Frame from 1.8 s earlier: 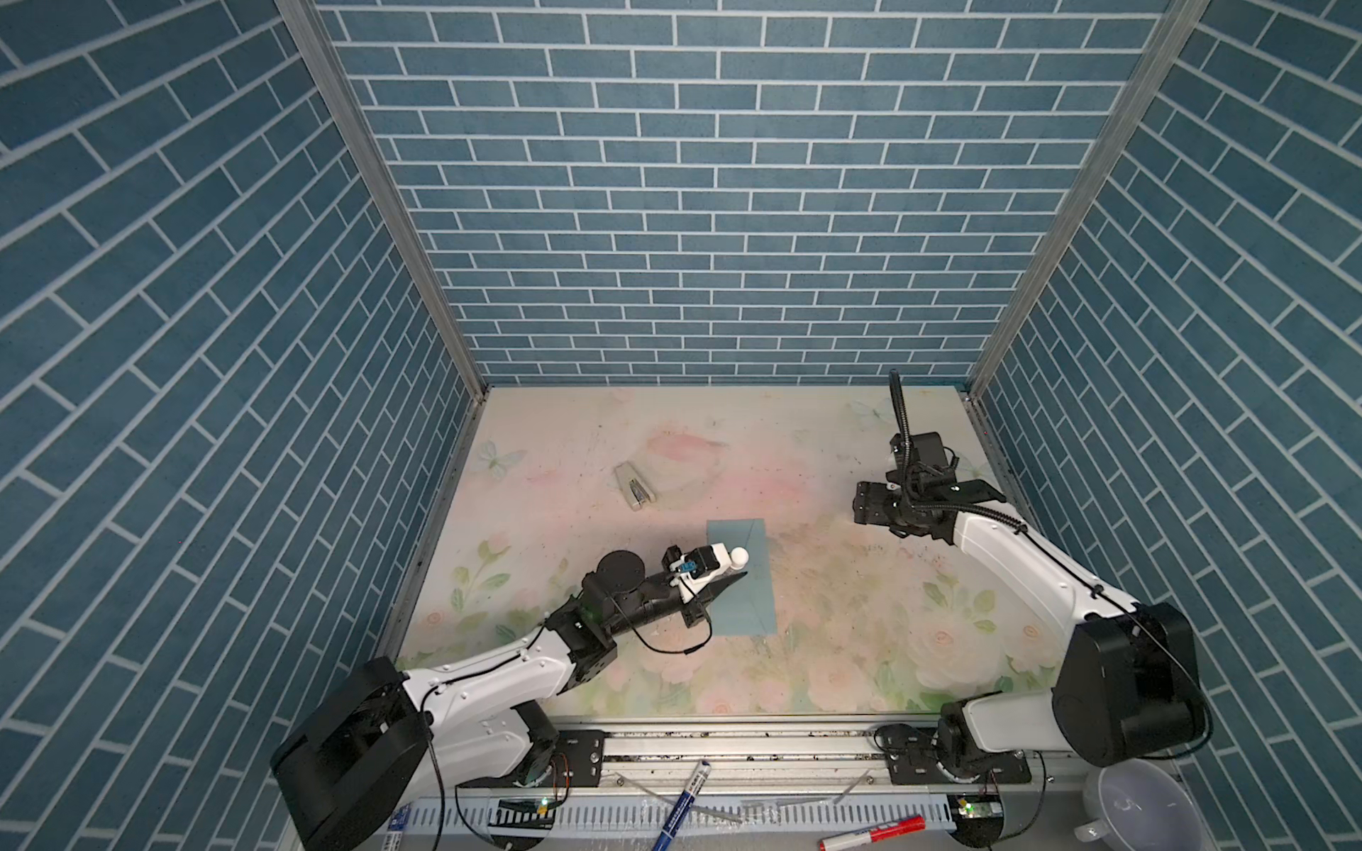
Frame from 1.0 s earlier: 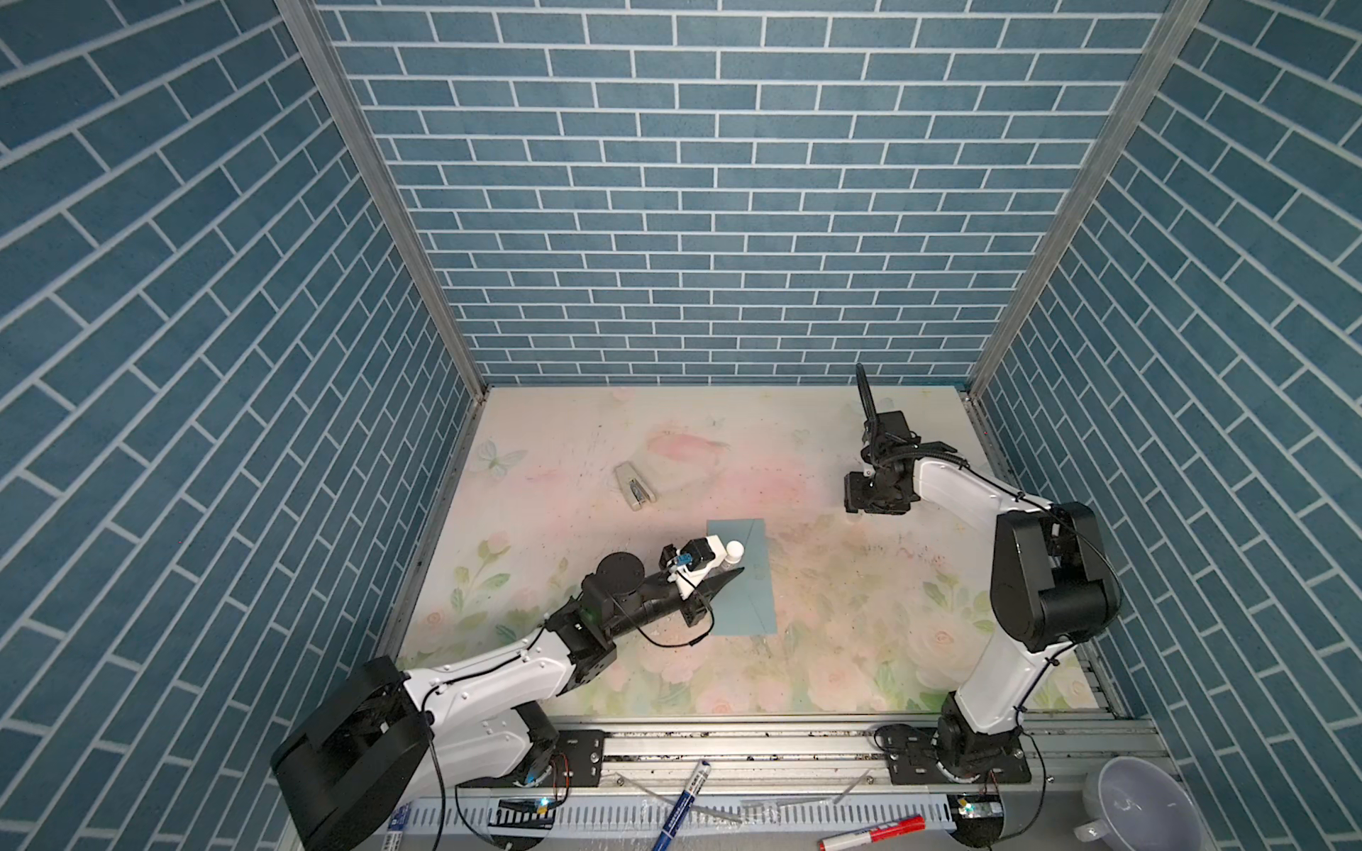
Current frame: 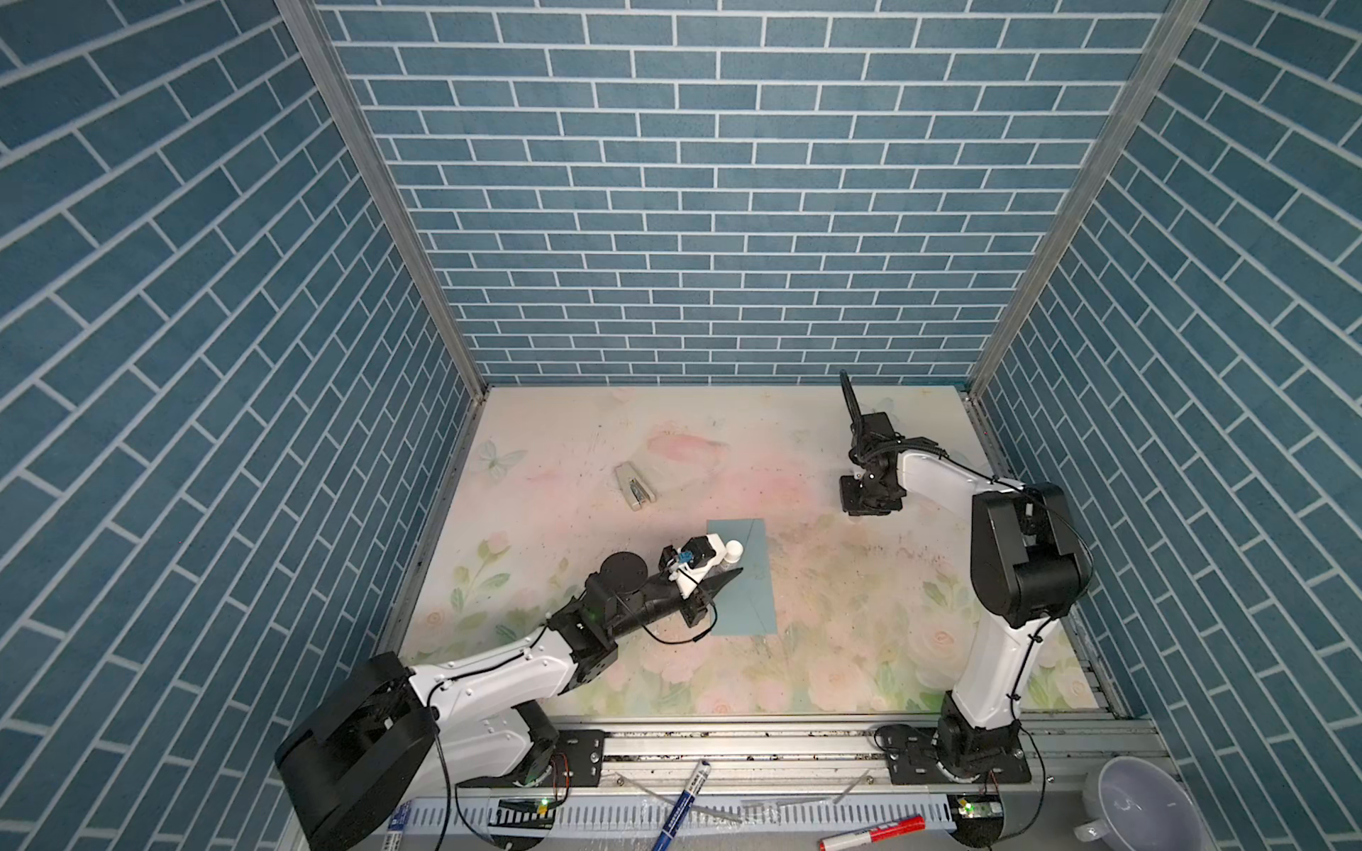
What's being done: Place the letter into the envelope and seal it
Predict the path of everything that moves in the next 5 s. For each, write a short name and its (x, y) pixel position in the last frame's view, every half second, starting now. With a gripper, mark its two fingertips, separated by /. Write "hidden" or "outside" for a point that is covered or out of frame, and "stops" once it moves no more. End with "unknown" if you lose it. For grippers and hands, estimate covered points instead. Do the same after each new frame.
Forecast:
translucent glue stick cap: hidden hidden hidden (821, 477) (794, 509) (770, 537) (758, 551) (752, 554) (747, 557) (744, 562) (741, 568)
robot's right gripper: (848, 509)/(862, 509) (848, 513)/(861, 512) (849, 510)/(861, 510) (829, 471)/(840, 469) (794, 508)/(802, 504) (771, 541)/(777, 535) (759, 552)/(766, 546) (751, 556)/(757, 549) (745, 557)/(752, 549) (741, 562)/(748, 553) (737, 566)/(744, 556)

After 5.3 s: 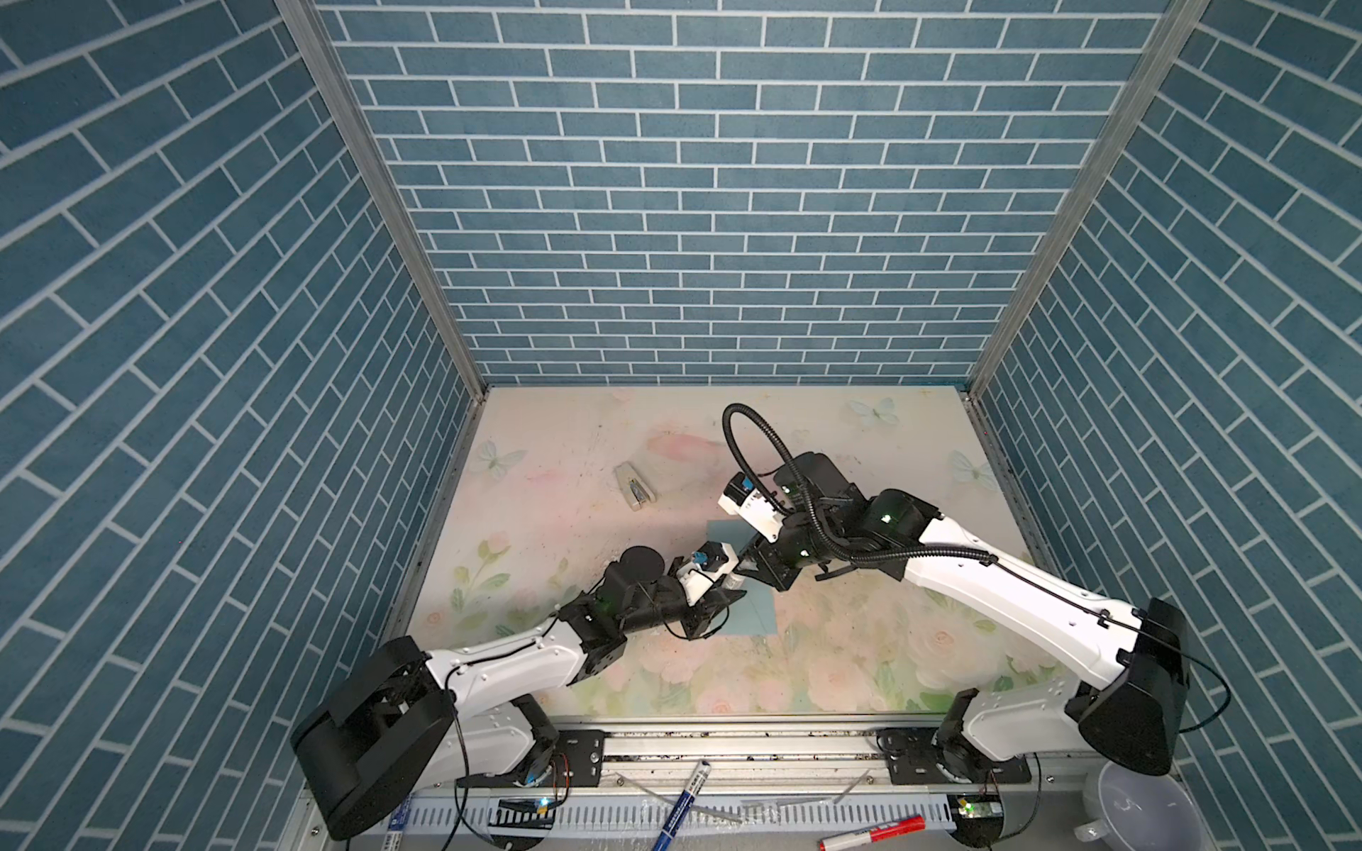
white glue stick: (730, 581) (721, 585) (716, 585) (714, 576) (712, 564) (704, 536) (682, 534) (674, 550) stops
translucent glue stick cap: (738, 570) (727, 574) (722, 574) (720, 564) (718, 552) (708, 523) hidden hidden hidden hidden hidden
robot's left gripper: (739, 578)/(746, 593) (727, 584)/(734, 598) (722, 584)/(730, 597) (715, 583)/(724, 595) (713, 571)/(723, 584) (705, 549)/(715, 560) (677, 531)/(690, 535) (670, 558)/(683, 559) stops
robot's right gripper: (732, 570)/(740, 560) (722, 576)/(729, 566) (718, 576)/(726, 567) (712, 572)/(721, 566) (711, 557)/(721, 551) (751, 497)/(787, 474) (769, 508)/(815, 485) (774, 514)/(823, 493) (794, 516)/(846, 499) (806, 516)/(858, 501) (805, 517)/(857, 502)

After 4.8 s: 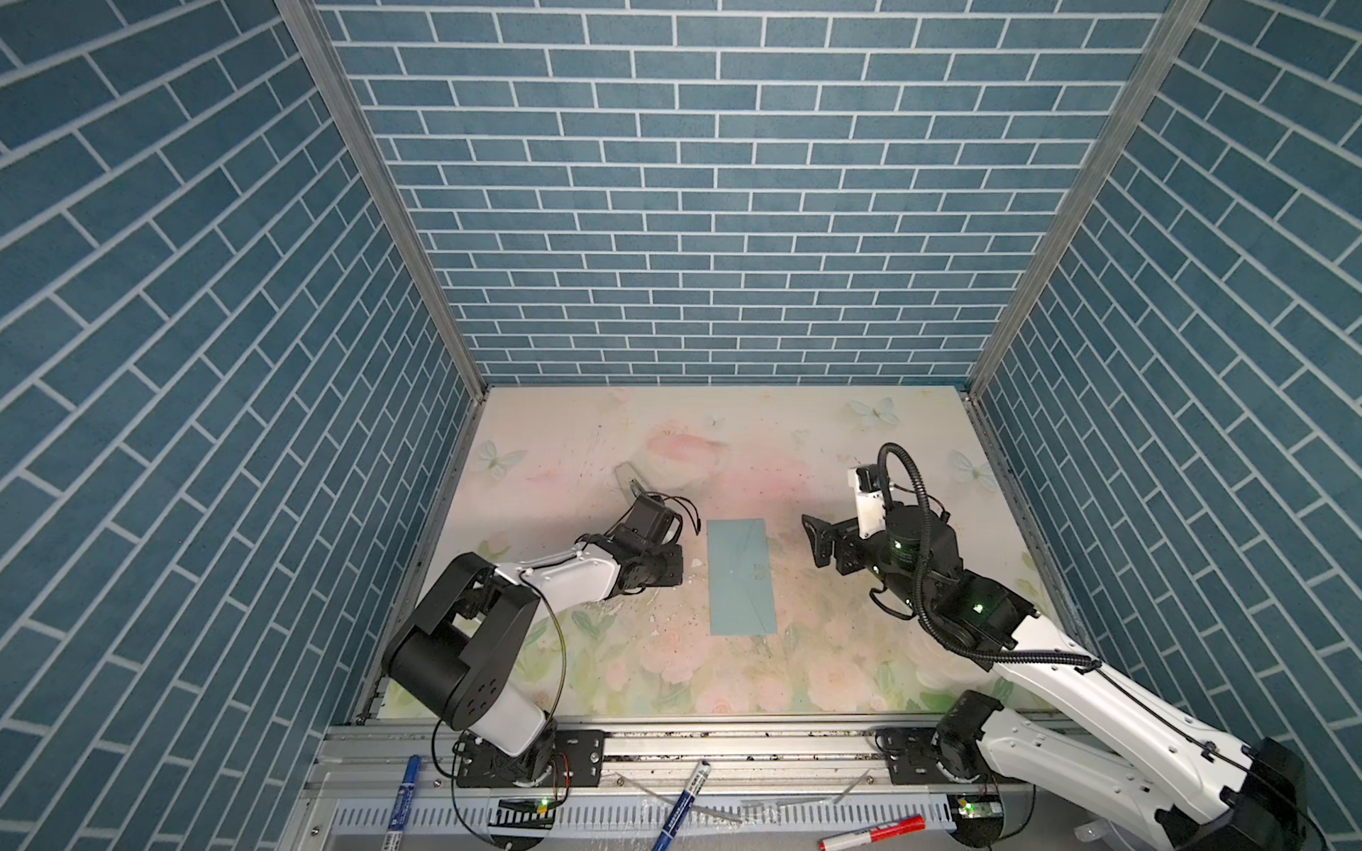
robot's left gripper: (665, 567)/(678, 567) (666, 563)/(682, 562) (657, 564)/(681, 562) (586, 509)/(634, 510) (537, 514)/(588, 512) (511, 523)/(561, 517) (519, 512)/(569, 508) (526, 503)/(576, 501) stops
robot's right gripper: (805, 517)/(857, 502) (806, 517)/(859, 503) (807, 517)/(859, 503) (845, 503)/(900, 497) (926, 520)/(986, 536) (928, 526)/(984, 542) (920, 514)/(975, 526) (925, 509)/(980, 522) (920, 513)/(973, 524) (907, 509)/(957, 517) (902, 508)/(952, 515)

